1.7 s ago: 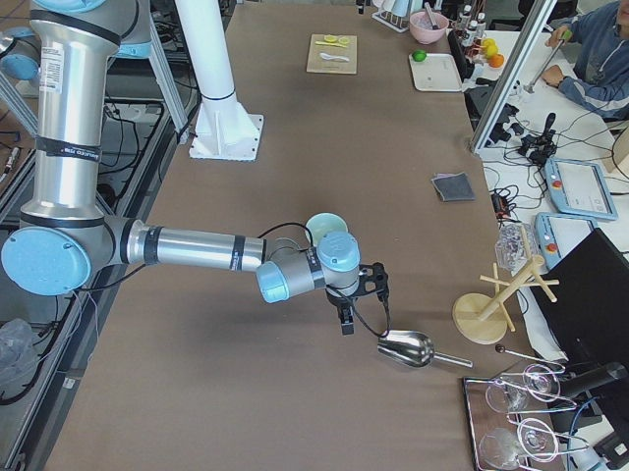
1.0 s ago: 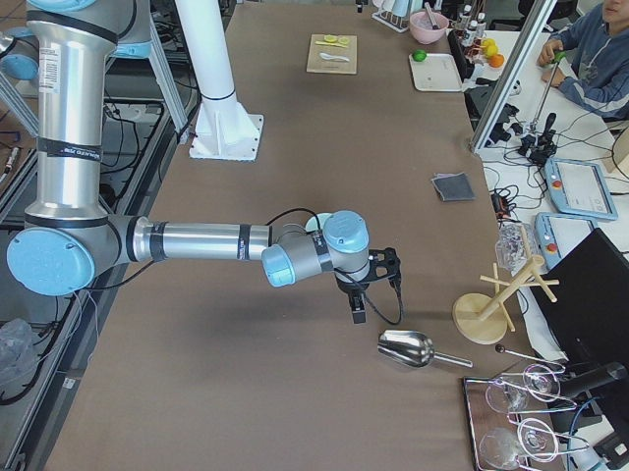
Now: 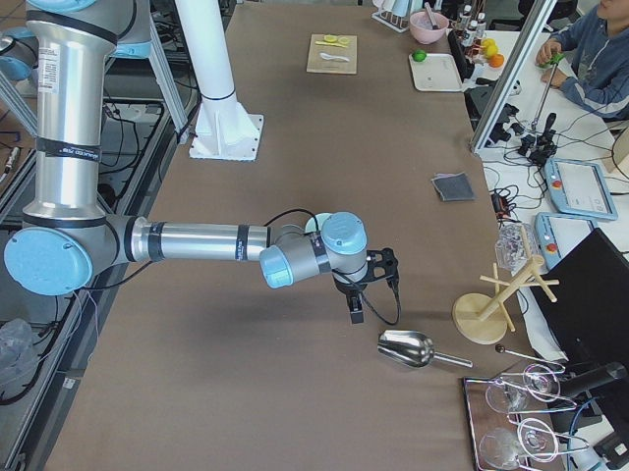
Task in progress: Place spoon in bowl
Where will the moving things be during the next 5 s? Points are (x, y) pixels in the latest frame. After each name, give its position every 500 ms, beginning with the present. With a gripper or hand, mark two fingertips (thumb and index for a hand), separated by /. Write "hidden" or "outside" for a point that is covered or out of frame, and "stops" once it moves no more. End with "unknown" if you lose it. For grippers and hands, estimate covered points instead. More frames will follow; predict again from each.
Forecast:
light green bowl: (326, 232) (326, 232) (326, 232) (326, 232) (326, 232) (326, 232) (330, 222) (339, 195) (346, 168) (341, 139) hidden
white spoon: (333, 57) (333, 57) (333, 57) (333, 57) (333, 57) (333, 57) (333, 57) (333, 57) (333, 57) (333, 57) (332, 73)
right gripper: (358, 323)/(357, 318) (358, 316)/(357, 311) (359, 309)/(358, 304) (352, 288)/(352, 284) (345, 274)/(345, 268) (340, 265)/(340, 260) (338, 249)/(338, 244) (344, 219)/(344, 214) (349, 188)/(349, 184) (338, 156)/(338, 152) (337, 157)/(337, 152)
left gripper: outside outside (362, 8)/(362, 5) (362, 16)/(362, 13) (358, 29)/(358, 26) (351, 43)/(351, 39) (346, 53)/(346, 49) (344, 57)/(344, 53) (342, 61)/(342, 57) (342, 62)/(342, 59) (341, 77)/(341, 74)
hand on the right: (549, 70)/(542, 77) (550, 65)/(542, 70) (550, 61)/(543, 64) (547, 64)/(539, 67) (546, 65)/(537, 68) (547, 64)/(539, 67) (547, 64)/(539, 67) (547, 64)/(539, 67) (547, 64)/(539, 66) (553, 58)/(545, 61) (552, 60)/(544, 63)

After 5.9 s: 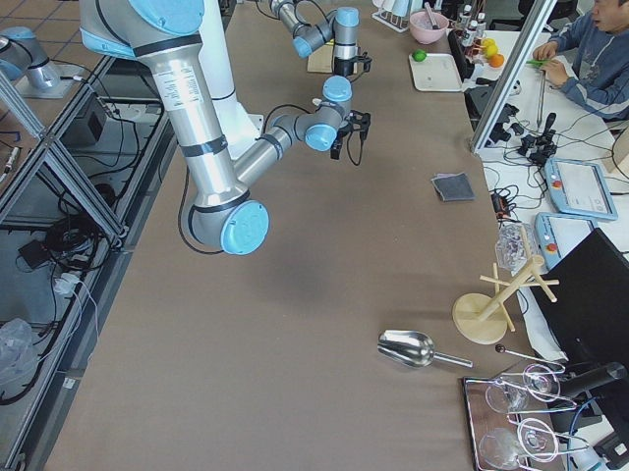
white spoon: (328, 103) (333, 122) (335, 130) stops
right gripper: (334, 160)/(335, 155) (345, 188)/(346, 183) (356, 226)/(357, 221) (367, 271)/(367, 266) (374, 303)/(374, 298) (374, 309)/(374, 304) (374, 315)/(374, 310) (373, 318)/(373, 313) (371, 318)/(371, 313) (369, 319)/(369, 314) (366, 320)/(366, 315)
left gripper: (340, 106)/(340, 103) (339, 116)/(339, 112) (342, 98)/(342, 94) (348, 61)/(348, 57) (351, 33)/(351, 30) (345, 25)/(345, 21) (340, 16)/(340, 13) outside outside outside outside

